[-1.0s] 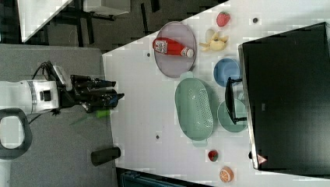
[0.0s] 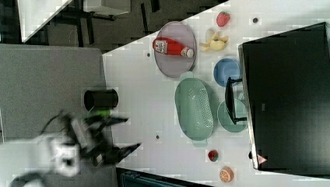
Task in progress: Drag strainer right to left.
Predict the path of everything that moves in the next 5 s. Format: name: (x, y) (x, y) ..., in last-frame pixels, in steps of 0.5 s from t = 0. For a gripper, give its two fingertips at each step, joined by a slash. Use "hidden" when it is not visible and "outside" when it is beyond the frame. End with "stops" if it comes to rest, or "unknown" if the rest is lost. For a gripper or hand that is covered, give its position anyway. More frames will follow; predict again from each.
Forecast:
green oval strainer: (196, 109) (196, 109) (196, 109) (192, 109) (186, 109) (176, 111) (166, 113) (156, 114) (146, 115) (140, 115) (134, 115)
black robot gripper: (128, 119)/(141, 144) (158, 110)/(167, 133) (187, 101)/(192, 122) (187, 101)/(191, 121) (184, 104)/(188, 122) (175, 105)/(178, 123) (165, 106)/(167, 124) (155, 107)/(157, 124) (146, 108)/(148, 124) (140, 108)/(141, 124) (137, 109)/(138, 125)

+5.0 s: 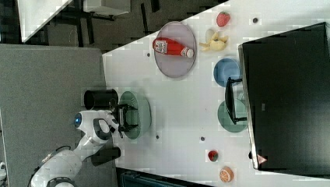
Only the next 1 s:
black robot gripper: (138, 109)/(139, 125) (117, 99)/(119, 118) (96, 89)/(100, 111)

